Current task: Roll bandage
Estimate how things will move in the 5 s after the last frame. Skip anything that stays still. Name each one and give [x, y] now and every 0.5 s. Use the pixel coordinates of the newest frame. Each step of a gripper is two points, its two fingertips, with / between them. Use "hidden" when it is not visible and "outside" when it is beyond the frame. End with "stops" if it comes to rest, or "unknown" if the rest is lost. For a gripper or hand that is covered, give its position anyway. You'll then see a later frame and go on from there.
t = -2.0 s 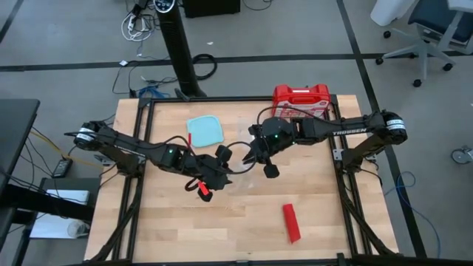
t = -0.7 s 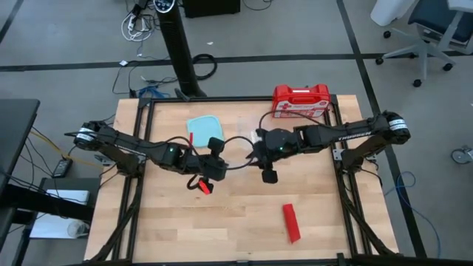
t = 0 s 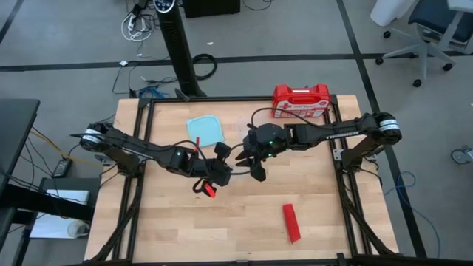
clear plastic bag: [239, 165] [241, 168] [242, 167] [242, 169] [244, 177] [246, 182] [244, 193] [243, 203] [243, 211] stops
robot's left gripper: [232, 169]/[232, 169] [236, 166]/[236, 166] [238, 168]/[238, 168] [237, 175]/[237, 175] [236, 183]/[236, 183] [235, 189]/[235, 189] [233, 192]/[233, 192] [239, 203]/[239, 203] [238, 207]/[238, 207] stops
robot's right gripper: [236, 165]/[236, 160] [238, 167]/[238, 162] [241, 158]/[241, 158] [242, 155]/[242, 155] [247, 163]/[247, 160] [260, 185]/[259, 181] [284, 209]/[282, 203] [293, 215]/[289, 210] [294, 213]/[289, 208] [297, 218]/[291, 213] [294, 212]/[287, 209]

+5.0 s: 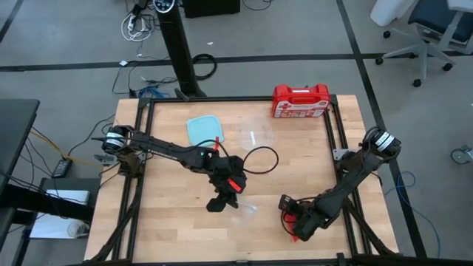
red bandage roll: [291, 223] hidden hidden [295, 224] [295, 226] [295, 225] [288, 209] [275, 184] [264, 177] [258, 176] [258, 177]
robot's left gripper: [237, 208]/[237, 208] [238, 206]/[238, 206] [241, 201]/[241, 201] [239, 204]/[239, 204] [237, 203]/[237, 203] [236, 204]/[236, 204] [236, 204]/[236, 204] [241, 200]/[241, 200] [243, 196]/[243, 196] [242, 198]/[242, 198] [244, 196]/[244, 196]
robot's right gripper: [294, 212]/[287, 209] [296, 209]/[291, 202] [288, 218]/[289, 208] [287, 224]/[293, 212] [296, 229]/[302, 220] [297, 230]/[301, 221] [297, 215]/[299, 209] [277, 181]/[278, 174] [264, 173]/[264, 167] [261, 175]/[260, 170] [260, 176]/[259, 172]

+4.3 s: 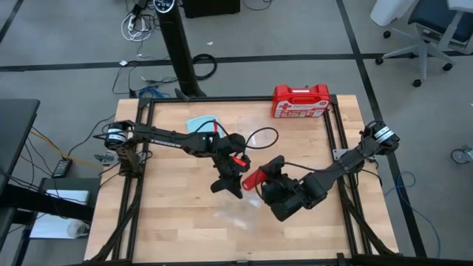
clear plastic bag: [238, 211] [237, 211] [236, 212] [236, 212] [239, 208] [239, 206] [237, 206] [236, 208] [236, 206] [238, 203] [241, 201]
robot's left gripper: [241, 198]/[241, 198] [243, 196]/[243, 196] [245, 195]/[245, 195] [243, 197]/[243, 197] [243, 195]/[243, 195] [242, 196]/[242, 196] [242, 197]/[242, 197] [243, 196]/[243, 196] [245, 193]/[245, 193] [247, 190]/[247, 190] [250, 189]/[250, 189]
robot's right gripper: [260, 174]/[260, 168] [261, 178]/[260, 174] [257, 170]/[257, 165] [257, 178]/[256, 173] [256, 185]/[255, 179] [259, 176]/[258, 169] [262, 182]/[260, 176] [259, 182]/[256, 176] [261, 179]/[258, 174] [260, 176]/[257, 172] [260, 166]/[257, 162]

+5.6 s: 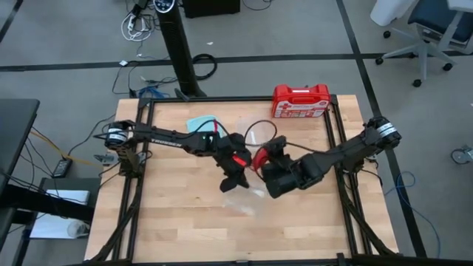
red bandage roll: [263, 157] [264, 168] [263, 170] [260, 166] [257, 162] [260, 159] [263, 156] [272, 165] [277, 174] stops
clear plastic bag: [245, 199] [250, 183] [252, 175] [251, 173] [250, 171] [252, 176] [254, 181] [248, 195] [246, 203] [247, 198] [251, 187]
robot's left gripper: [248, 189]/[248, 189] [245, 175]/[245, 175] [257, 173]/[257, 173] [259, 171]/[259, 171] [256, 164]/[256, 164] [258, 166]/[258, 166] [256, 170]/[256, 170] [243, 195]/[243, 195] [242, 197]/[242, 197] [241, 193]/[241, 193] [247, 181]/[247, 181]
robot's right gripper: [266, 152]/[265, 147] [269, 175]/[269, 168] [267, 174]/[268, 167] [258, 165]/[259, 159] [252, 166]/[254, 160] [256, 157]/[259, 152] [261, 158]/[263, 152] [279, 172]/[281, 167] [281, 181]/[282, 175] [279, 182]/[281, 173] [263, 188]/[263, 179]

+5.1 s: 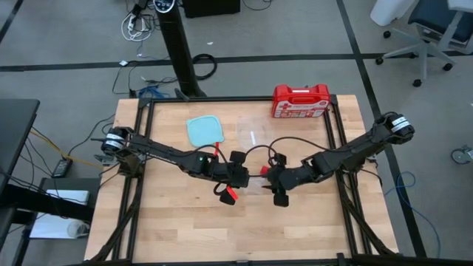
clear plastic bag: [252, 184] [252, 183] [251, 182] [247, 182] [245, 178] [245, 178] [245, 178] [247, 178] [248, 181] [250, 189] [252, 197]
robot's left gripper: [247, 180]/[247, 180] [249, 180]/[249, 180] [252, 174]/[250, 181] [238, 173]/[236, 182] [234, 169]/[233, 178] [233, 172]/[233, 172] [234, 169]/[234, 169] [237, 169]/[237, 169] [239, 173]/[239, 173] [246, 176]/[246, 176] [246, 185]/[246, 185]
robot's right gripper: [263, 187]/[263, 178] [261, 180]/[261, 178] [263, 179]/[263, 178] [264, 177]/[264, 177] [265, 178]/[265, 177] [265, 178]/[265, 177] [263, 178]/[264, 171] [260, 176]/[261, 169] [258, 176]/[259, 170] [257, 183]/[257, 176] [257, 188]/[255, 180]

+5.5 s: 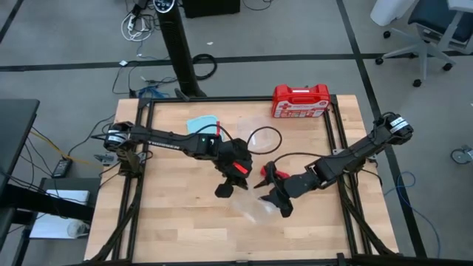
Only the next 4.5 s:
clear plastic bag: [253, 205] [254, 203] [255, 201] [253, 199] [251, 194] [253, 195] [254, 197] [254, 200] [255, 203] [258, 205]
robot's left gripper: [247, 188]/[247, 188] [251, 187]/[251, 187] [253, 183]/[253, 183] [253, 178]/[253, 178] [253, 178]/[253, 178] [253, 181]/[253, 181] [250, 188]/[250, 188] [249, 193]/[249, 193] stops
robot's right gripper: [259, 199]/[254, 188] [257, 198]/[253, 188] [260, 200]/[256, 190] [258, 194]/[256, 185] [258, 190]/[258, 179] [258, 190]/[258, 179] [256, 197]/[255, 186] [257, 199]/[256, 188] [258, 198]/[258, 187] [271, 186]/[272, 176]

